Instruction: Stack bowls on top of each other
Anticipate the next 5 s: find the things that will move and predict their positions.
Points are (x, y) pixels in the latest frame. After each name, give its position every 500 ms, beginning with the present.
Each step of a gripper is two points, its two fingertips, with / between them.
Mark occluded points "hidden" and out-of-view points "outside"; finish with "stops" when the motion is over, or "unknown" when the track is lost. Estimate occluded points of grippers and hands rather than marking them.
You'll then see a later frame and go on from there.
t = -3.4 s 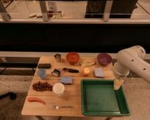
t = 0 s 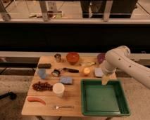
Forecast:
robot's right gripper: (103, 82)/(99, 66) (97, 80)/(94, 65) (92, 77)/(88, 62) (87, 73)/(84, 58) (80, 71)/(76, 57) (81, 71)/(78, 57) (80, 70)/(77, 57) (82, 71)/(80, 58) (82, 71)/(80, 58) (79, 69)/(77, 56) (76, 67)/(73, 54)

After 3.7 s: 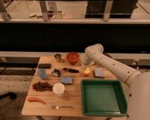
red bowl: (73, 58) (73, 58) (73, 58) (73, 58) (73, 58) (73, 58) (73, 58) (72, 58) (72, 57) (71, 56) (71, 56)
robot's right gripper: (81, 71)/(79, 58) (83, 70)/(81, 58) (77, 68)/(74, 56) (76, 67)/(72, 54) (76, 67)/(72, 54) (74, 68)/(68, 56) (73, 66)/(67, 55) (74, 65)/(69, 54) (73, 65)/(70, 57) (73, 64)/(71, 58) (72, 62)/(71, 60)

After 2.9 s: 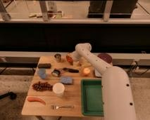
red bowl: (73, 58) (72, 58) (72, 57) (72, 56) (71, 56) (71, 55) (70, 54) (70, 54) (70, 53) (69, 52) (69, 52)
robot's right gripper: (73, 66)/(67, 55) (74, 65)/(69, 54) (74, 65)/(70, 56) (73, 64)/(70, 58) (71, 62)/(71, 60) (71, 62)/(71, 61) (72, 61)/(72, 60) (71, 61)/(70, 59) (71, 60)/(71, 58) (72, 60)/(71, 57) (71, 58)/(70, 56)

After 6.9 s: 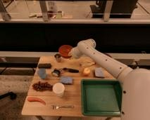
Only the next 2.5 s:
red bowl: (66, 51) (65, 51) (68, 51) (79, 50) (89, 49) (95, 50)
robot's right gripper: (69, 57)/(68, 56) (68, 57)/(68, 56) (71, 57)/(70, 56) (82, 56)/(81, 55) (91, 56)/(90, 54) (98, 58)/(98, 57)

